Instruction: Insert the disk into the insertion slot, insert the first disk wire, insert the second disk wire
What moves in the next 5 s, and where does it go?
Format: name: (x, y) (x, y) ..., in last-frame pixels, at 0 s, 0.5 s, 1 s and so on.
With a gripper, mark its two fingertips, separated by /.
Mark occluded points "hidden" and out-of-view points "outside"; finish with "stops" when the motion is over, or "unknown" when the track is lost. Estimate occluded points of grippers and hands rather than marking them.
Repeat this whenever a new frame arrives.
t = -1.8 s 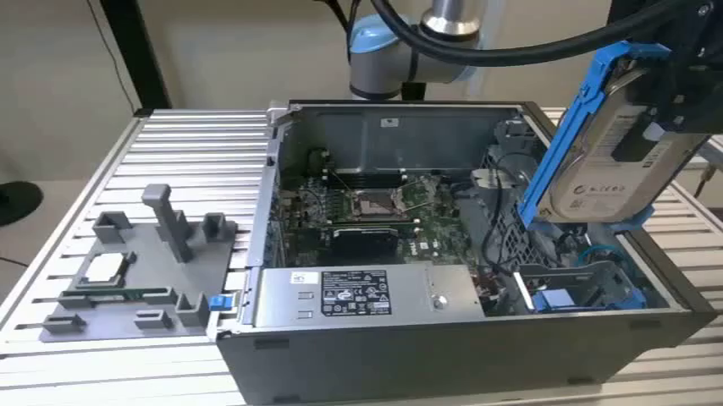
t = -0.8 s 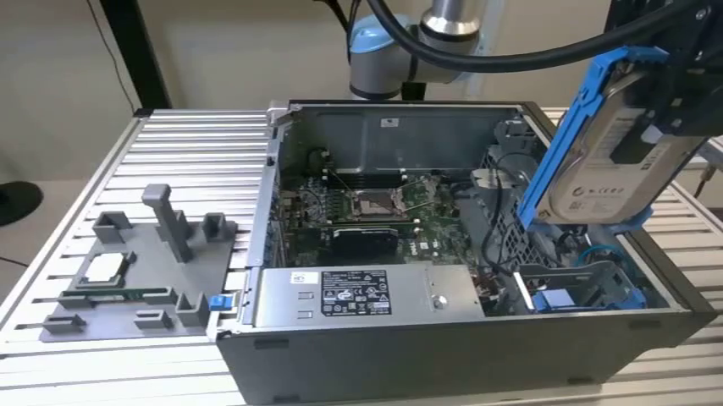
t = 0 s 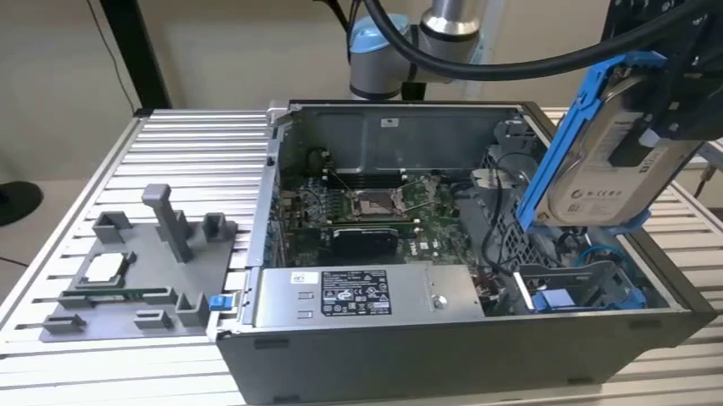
hard disk in blue caddy: (615, 151) (613, 154) (613, 154) (613, 156) (616, 160) (621, 165) (621, 165) (622, 167) (625, 171) (628, 175) (630, 178)
gripper: (612, 154)/(612, 154) (610, 157)/(610, 157) (610, 157)/(610, 157) (610, 158)/(610, 158) (614, 162)/(614, 162) (619, 166)/(619, 166) (619, 166)/(619, 166) (620, 167)/(620, 167) (621, 171)/(621, 171) (622, 177)/(622, 177) (629, 180)/(629, 180)

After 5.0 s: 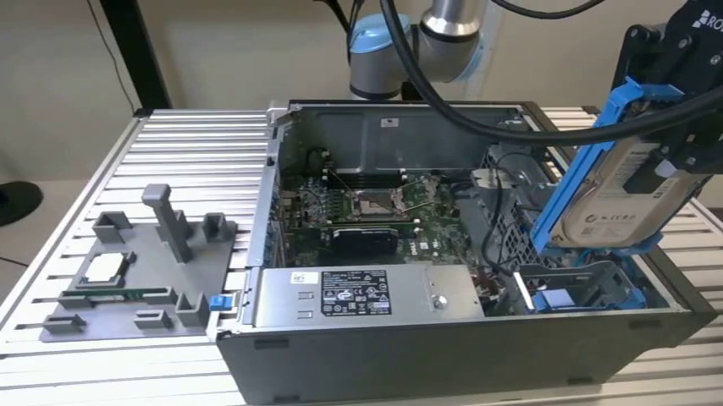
hard disk in blue caddy: (630, 178) (629, 185) (628, 191) (627, 198) (626, 204) (623, 210) (619, 217) (614, 224) (613, 226) (611, 228) (608, 231)
gripper: (629, 180)/(629, 180) (631, 185)/(631, 185) (629, 190)/(629, 190) (624, 197)/(624, 197) (623, 203)/(623, 203) (623, 209)/(623, 209) (618, 215)/(618, 215) (612, 221)/(612, 221) (611, 223)/(611, 223) (609, 225)/(609, 225) (606, 227)/(606, 227)

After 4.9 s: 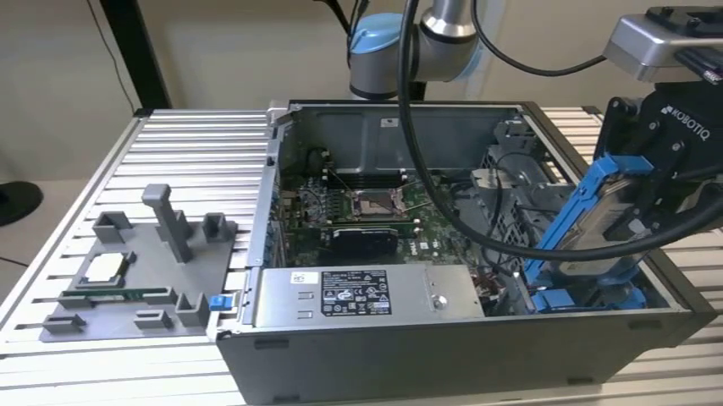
hard disk in blue caddy: (609, 230) (605, 235) (602, 240) (598, 245) (595, 249) (593, 253) (590, 256) (589, 258) (580, 270) (559, 300) (559, 300)
gripper: (606, 227)/(606, 227) (606, 228)/(606, 228) (602, 233)/(602, 233) (598, 239)/(598, 239) (593, 245)/(593, 245) (588, 251)/(588, 251) (587, 253)/(587, 253) (587, 253)/(587, 253) (579, 235)/(601, 267) (571, 213)/(620, 284) (578, 201)/(630, 272)

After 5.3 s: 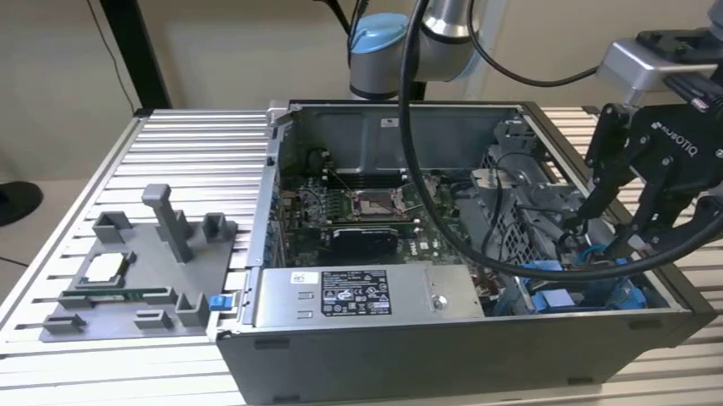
gripper: (583, 193)/(638, 264) (583, 192)/(638, 263) (583, 192)/(638, 263) (583, 192)/(637, 262) (580, 190)/(633, 260) (568, 185)/(618, 253) (562, 182)/(610, 247) (558, 182)/(605, 246) (560, 181)/(607, 245) (556, 181)/(603, 245) (555, 180)/(601, 245)

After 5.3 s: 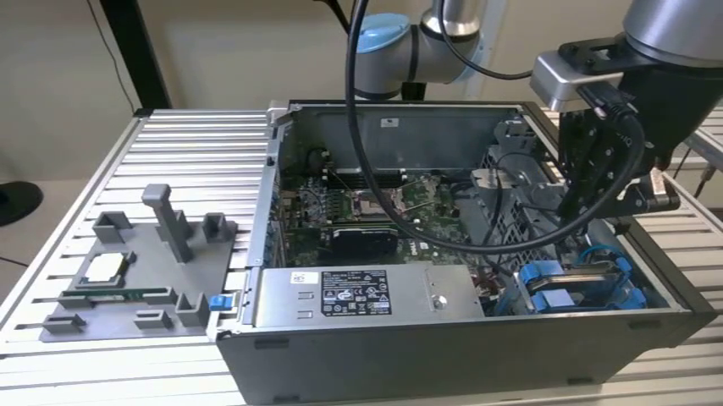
gripper: (571, 218)/(571, 218) (571, 218)/(571, 218) (571, 219)/(571, 219) (580, 225)/(580, 225) (589, 234)/(589, 234) (597, 245)/(597, 245) (599, 247)/(599, 247) (598, 248)/(598, 248) (603, 247)/(603, 247) stops

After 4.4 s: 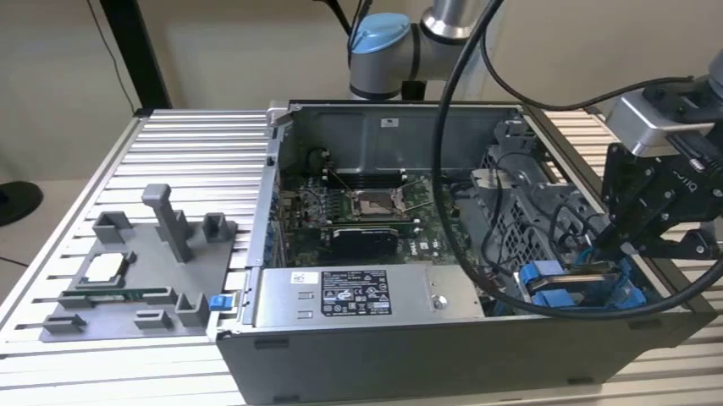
gripper: (608, 250)/(608, 250) (605, 251)/(605, 251) (603, 253)/(603, 253) (603, 253)/(603, 253) (603, 254)/(603, 254) (602, 255)/(602, 255) (601, 255)/(601, 255) (599, 255)/(599, 255) (597, 255)/(597, 255) (595, 256)/(595, 256) (593, 259)/(593, 259)

